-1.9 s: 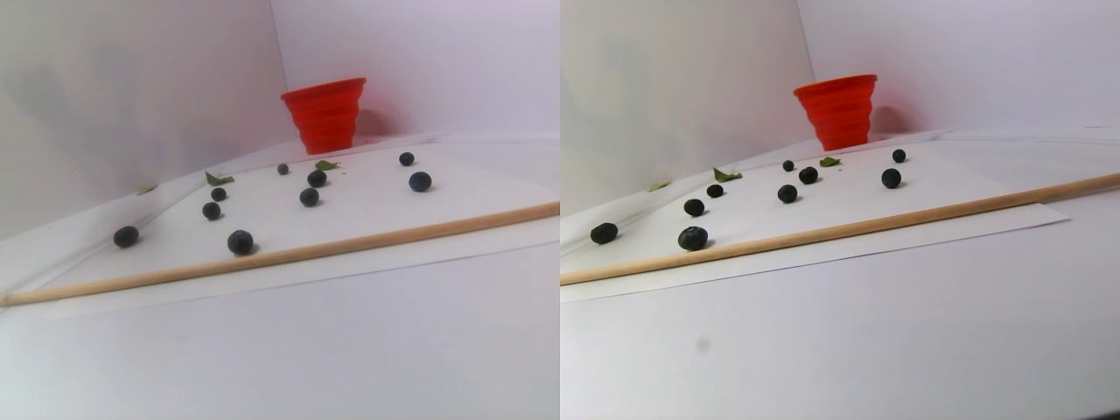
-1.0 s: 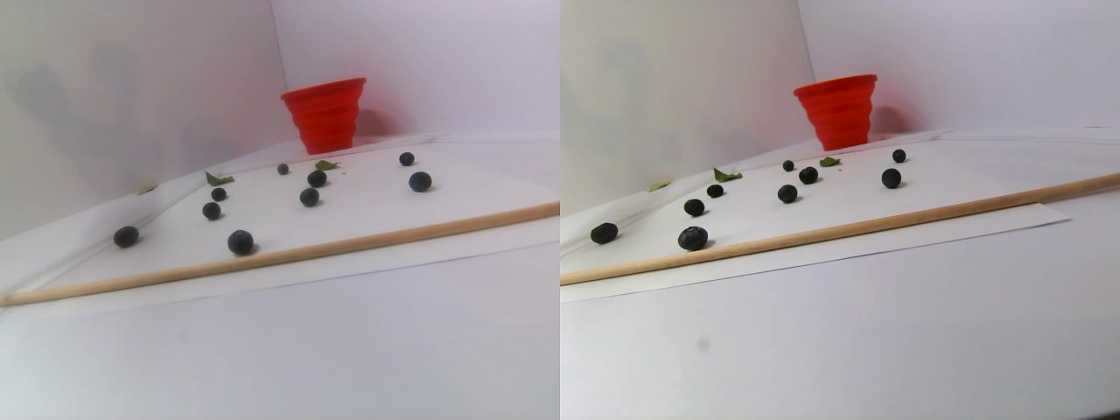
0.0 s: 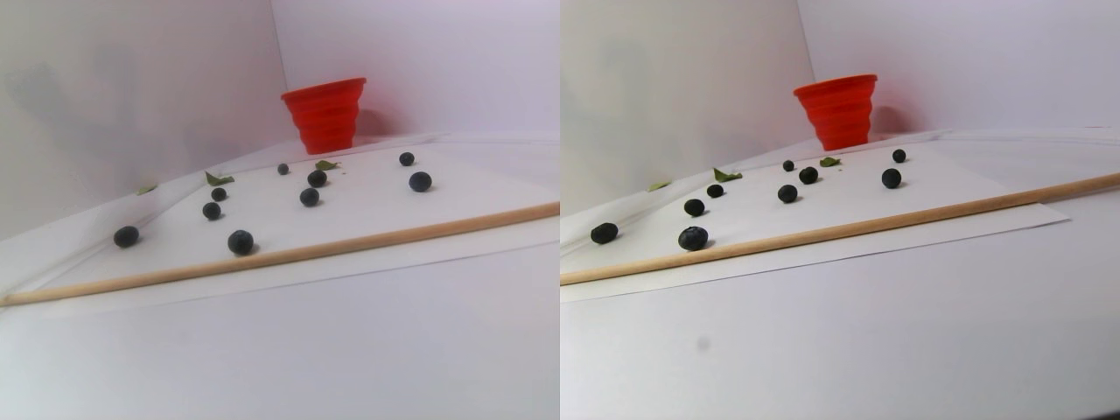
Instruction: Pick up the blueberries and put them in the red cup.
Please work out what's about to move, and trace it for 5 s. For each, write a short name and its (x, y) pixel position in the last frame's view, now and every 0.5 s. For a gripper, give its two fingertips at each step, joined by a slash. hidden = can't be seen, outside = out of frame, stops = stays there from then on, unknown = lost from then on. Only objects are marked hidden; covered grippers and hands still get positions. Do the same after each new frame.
black gripper with pink fingertips: outside outside outside outside outside outside outside (257, 63)/(310, 60) (263, 93)/(313, 89) (267, 118)/(316, 113) (273, 142)/(321, 134)

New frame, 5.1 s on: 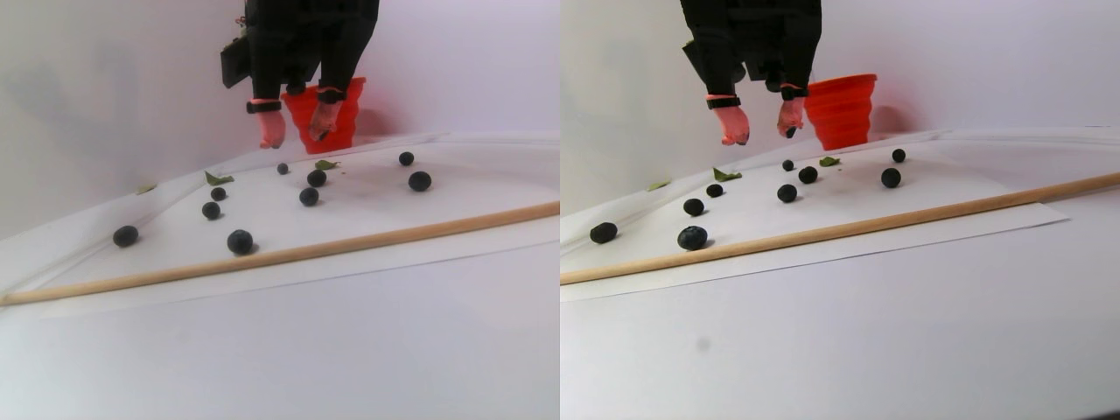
blueberry: (310, 198) (310, 198) (310, 198) (310, 198) (310, 198) (308, 198) (307, 198) (307, 199) (308, 195) (309, 171) (311, 142)
black gripper with pink fingertips: (275, 147)/(322, 138) (280, 168)/(322, 161) (286, 185)/(322, 178) (289, 194)/(322, 183) (287, 200)/(322, 187) (285, 206)/(320, 191) (287, 210)/(319, 195) (290, 210)/(319, 195) (293, 205)/(319, 191) (295, 180)/(320, 166) (297, 150)/(322, 137)

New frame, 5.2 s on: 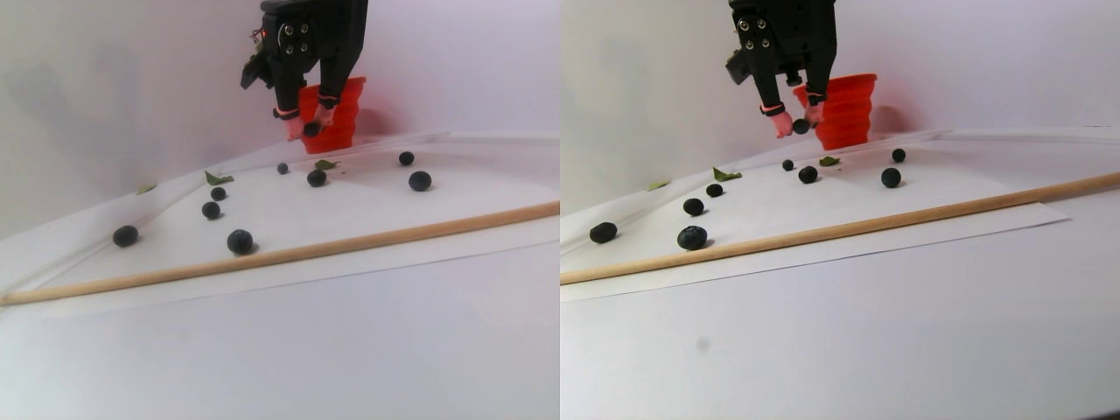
blueberry: (311, 129) (309, 102) (309, 81) (310, 61) (313, 54) (317, 61) hidden hidden hidden hidden hidden
black gripper with pink fingertips: (297, 136)/(324, 124) (296, 107)/(319, 98) (297, 86)/(319, 77) (298, 66)/(319, 57) (302, 59)/(323, 50) (305, 66)/(328, 56) (302, 61)/(329, 52) (298, 53)/(328, 44) (292, 51)/(323, 44) (288, 67)/(320, 60) (285, 83)/(317, 76)

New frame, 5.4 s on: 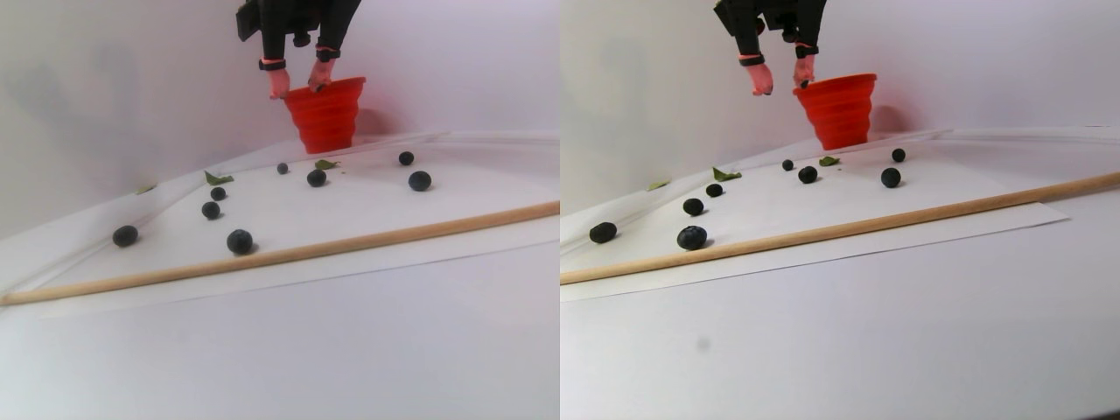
black gripper with pink fingertips: (282, 96)/(315, 89) (285, 108)/(318, 100) (289, 119)/(322, 110) (291, 137)/(324, 128) (292, 155)/(326, 145) (295, 171)/(328, 160) (297, 176)/(330, 165) stops

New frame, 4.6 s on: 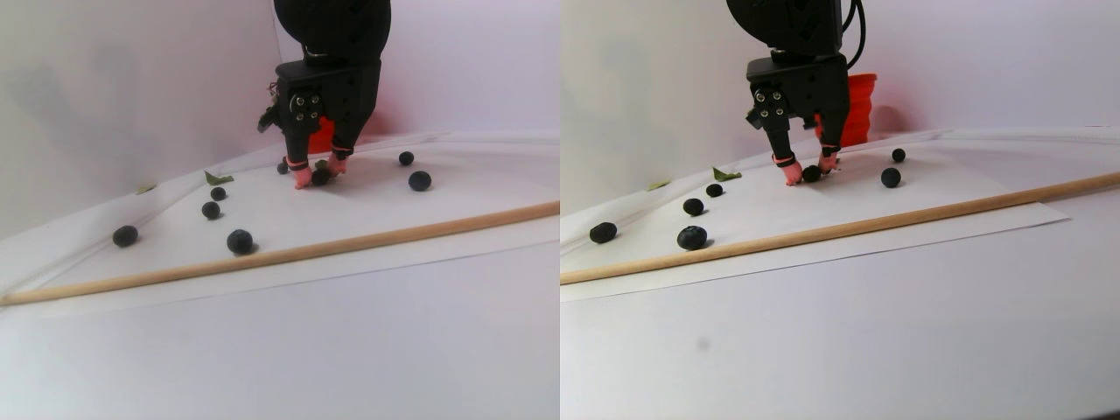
blueberry: (320, 177) (320, 167) (318, 147) (317, 122) (318, 98) (318, 75) (317, 52) (317, 70) hidden hidden hidden
black gripper with pink fingertips: (306, 186)/(333, 173) (305, 175)/(333, 163) (303, 155)/(331, 142) (303, 129)/(331, 117) (304, 105)/(331, 94) (304, 83)/(329, 72) (303, 61)/(327, 49) (305, 77)/(329, 66) (303, 75)/(329, 66) stops

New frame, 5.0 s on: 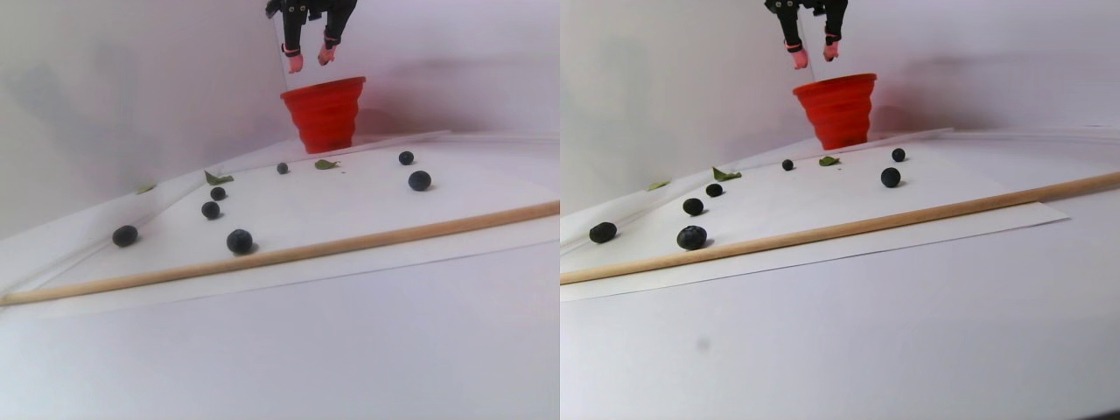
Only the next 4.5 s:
black gripper with pink fingertips: (296, 70)/(324, 63) (280, 72)/(310, 65) (270, 82)/(299, 76) (259, 92)/(289, 87) (255, 96)/(285, 89) (255, 111)/(285, 103) (255, 132)/(285, 123) (259, 148)/(288, 139) (266, 157)/(293, 148) (268, 163)/(294, 154)

